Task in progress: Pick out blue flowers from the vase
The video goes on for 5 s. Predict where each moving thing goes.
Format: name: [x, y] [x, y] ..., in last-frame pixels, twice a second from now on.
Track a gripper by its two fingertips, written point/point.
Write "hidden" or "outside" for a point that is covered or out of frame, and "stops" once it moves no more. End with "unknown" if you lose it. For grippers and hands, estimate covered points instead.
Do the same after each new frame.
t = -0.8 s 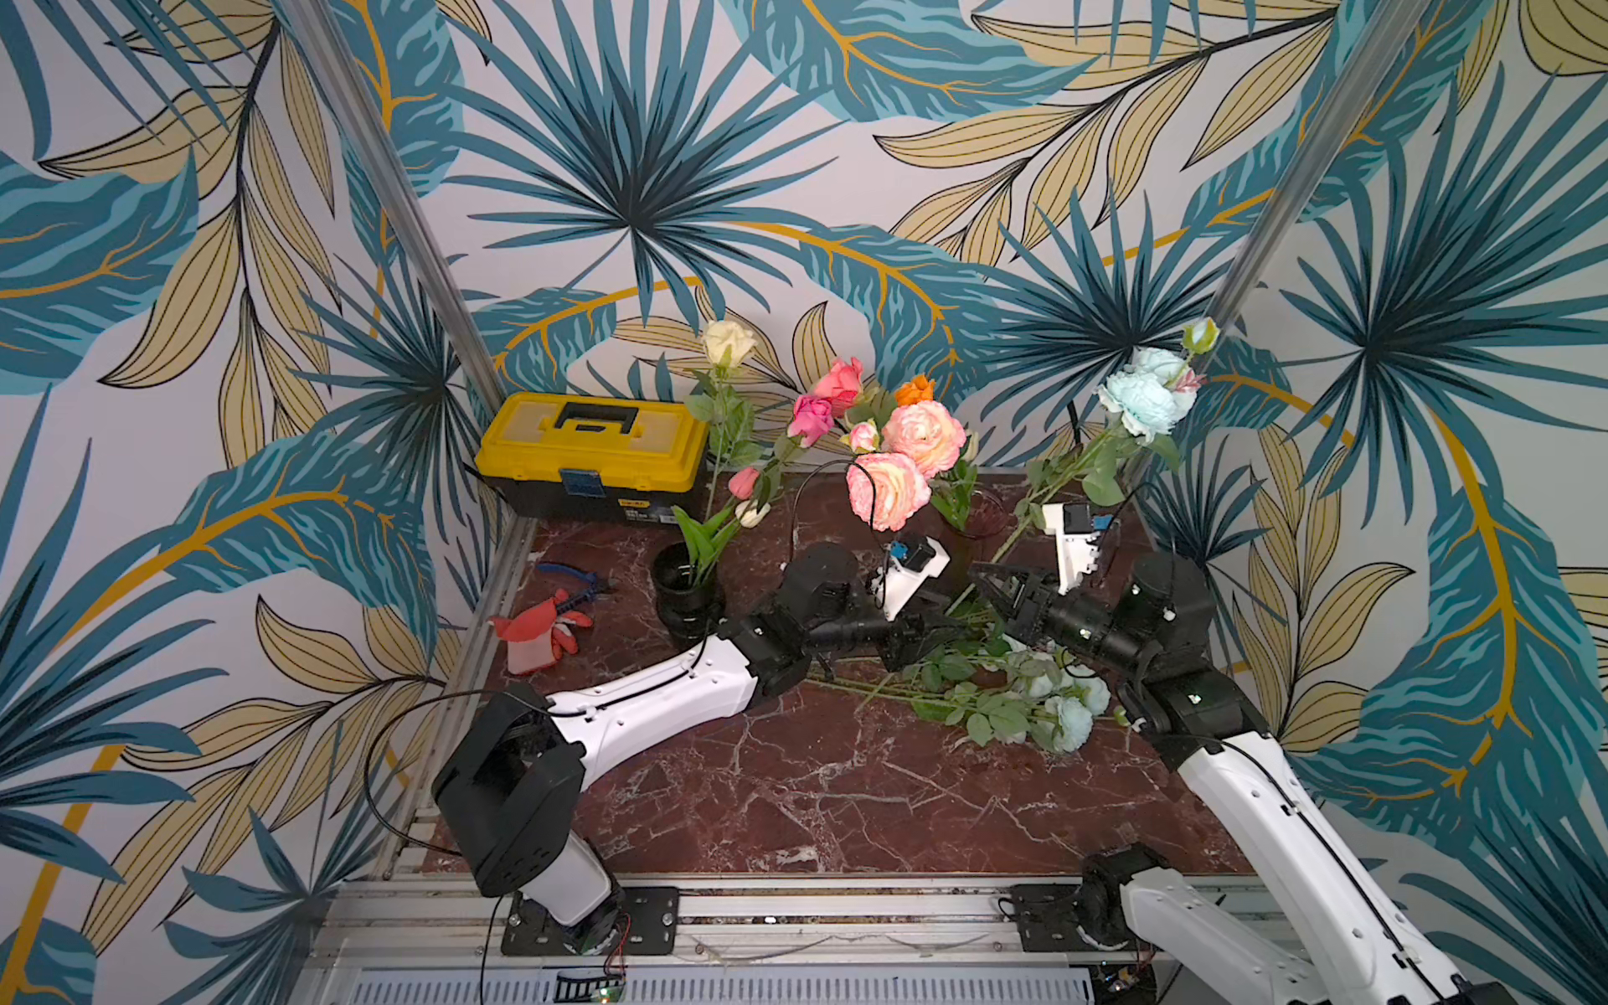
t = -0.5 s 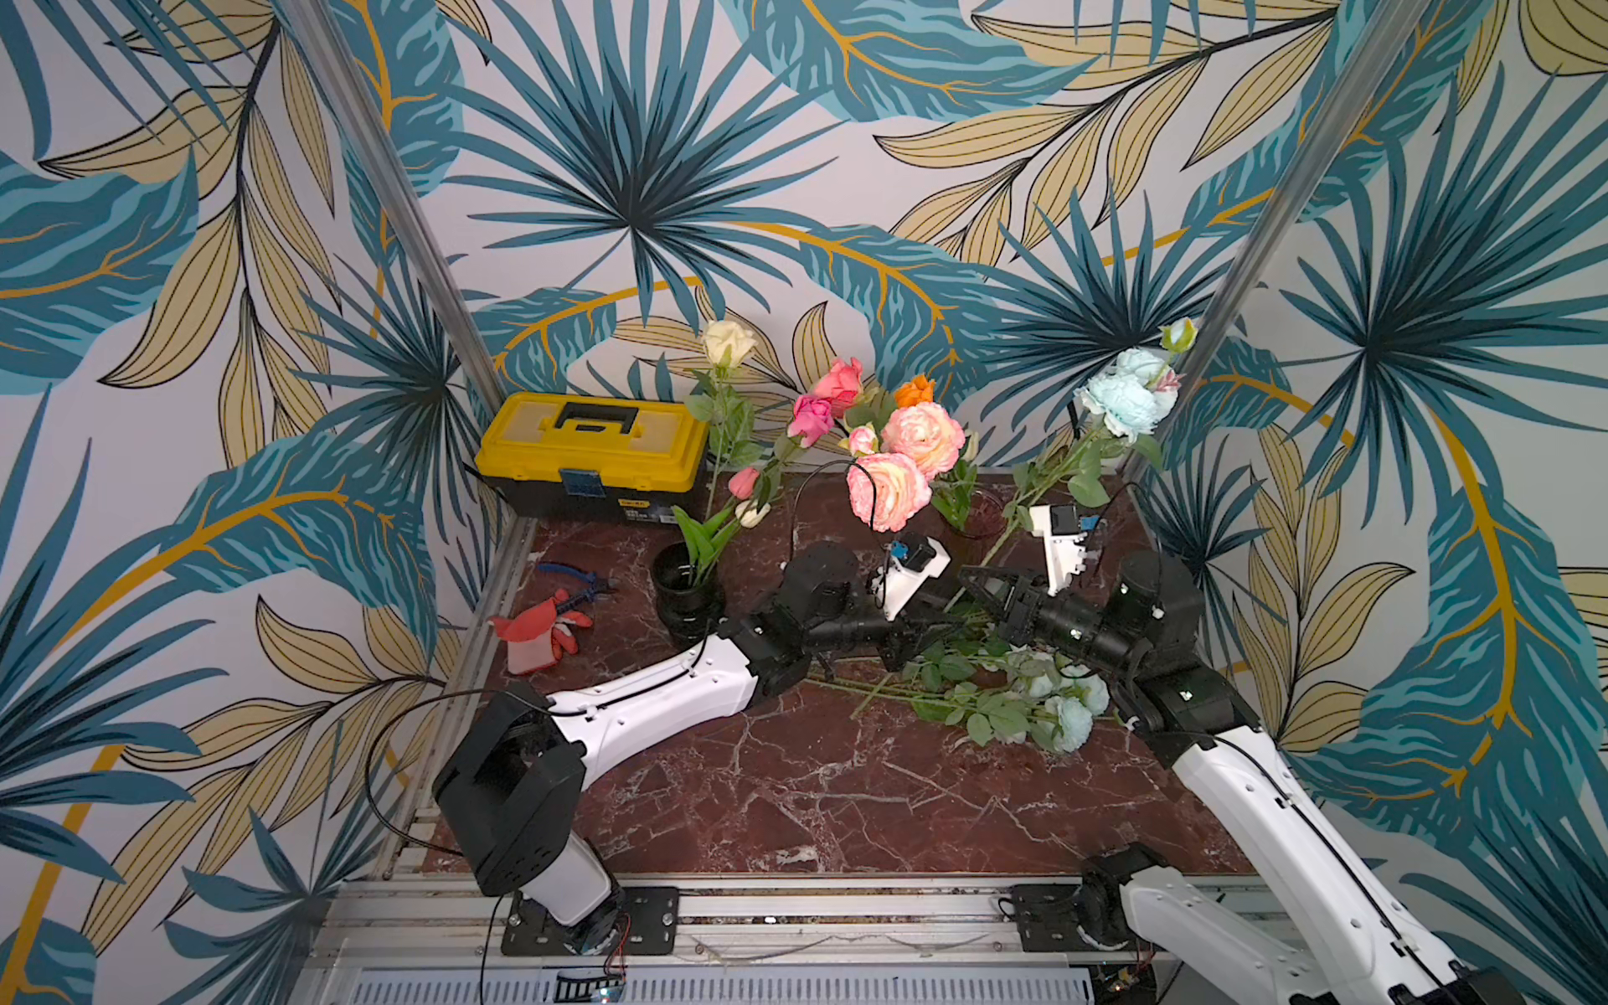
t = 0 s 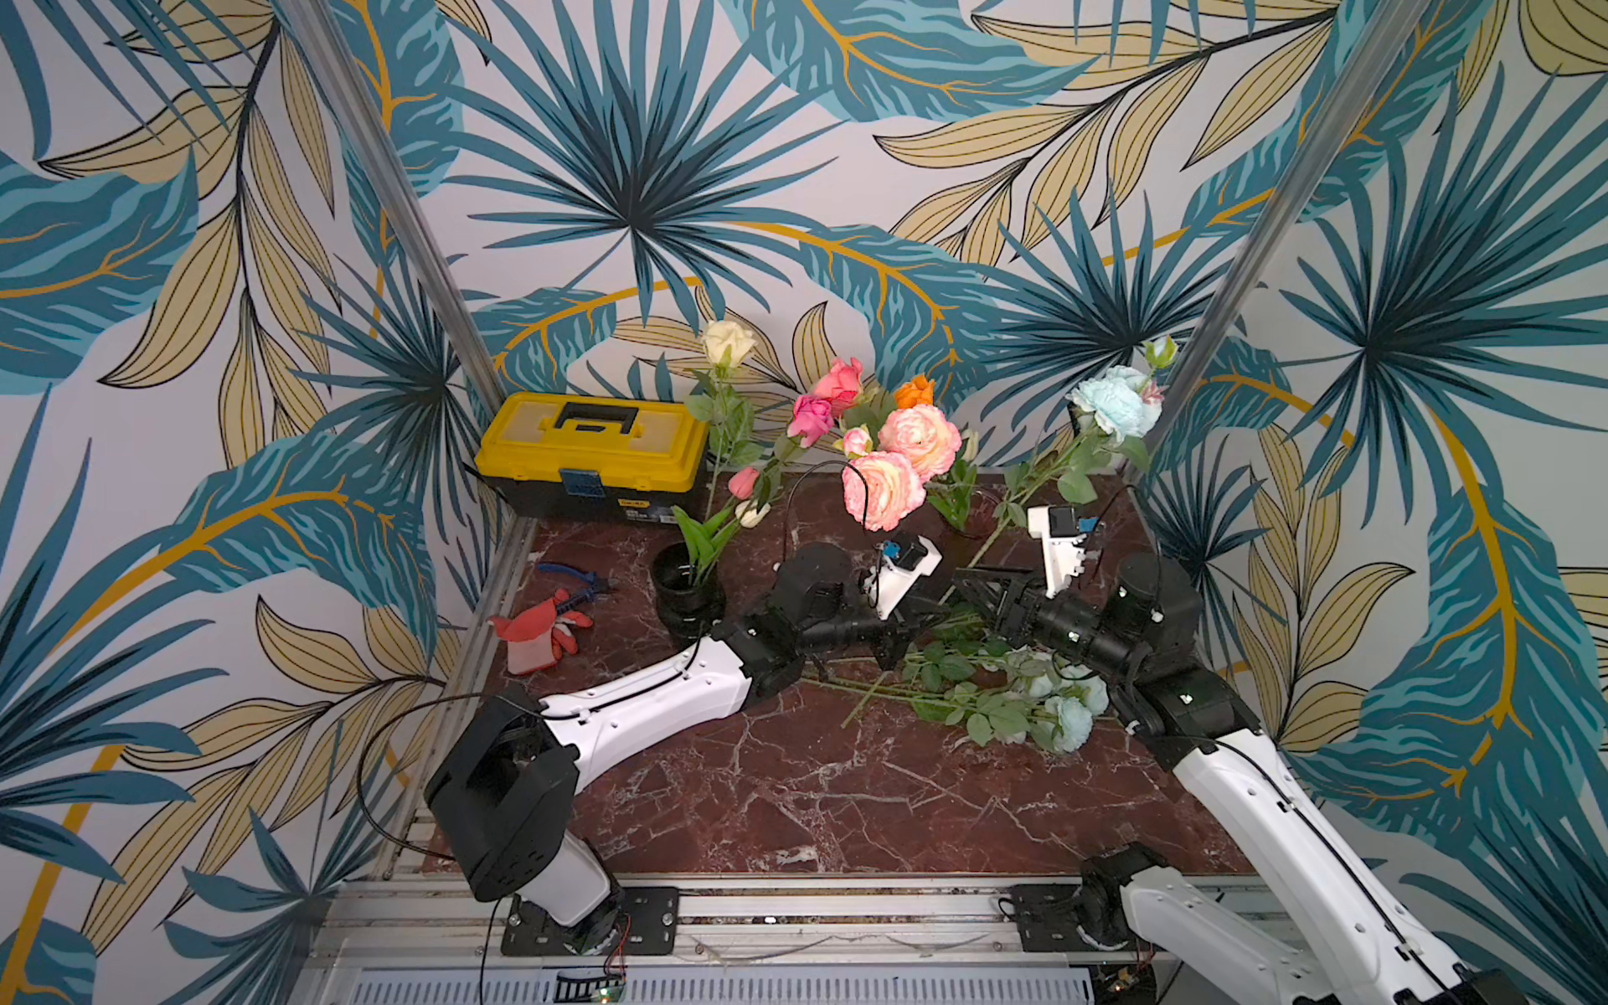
pale blue flower with long leafy stem: [1015, 518] [985, 565] [960, 648] [962, 653] [962, 653] [962, 656] [962, 656] [962, 656] [962, 656] [960, 657] [950, 663]
left gripper: [932, 608]/[940, 623] [907, 638]/[912, 653] [922, 683]/[914, 711] [952, 683]/[942, 716] [947, 668]/[942, 701] [898, 645]/[904, 675] [673, 602]/[701, 609] [581, 595]/[616, 591] [609, 606]/[638, 617] [652, 610]/[664, 633] [656, 608]/[666, 633]
right gripper: [957, 573]/[962, 600] [970, 583]/[975, 611] [985, 578]/[995, 611] [990, 570]/[1005, 608] [1010, 560]/[1025, 600] [1045, 553]/[1053, 593] [1085, 573]/[1080, 607] [1103, 572]/[1091, 605] [1081, 570]/[1073, 605] [1042, 577]/[1037, 612] [1002, 600]/[1005, 636]

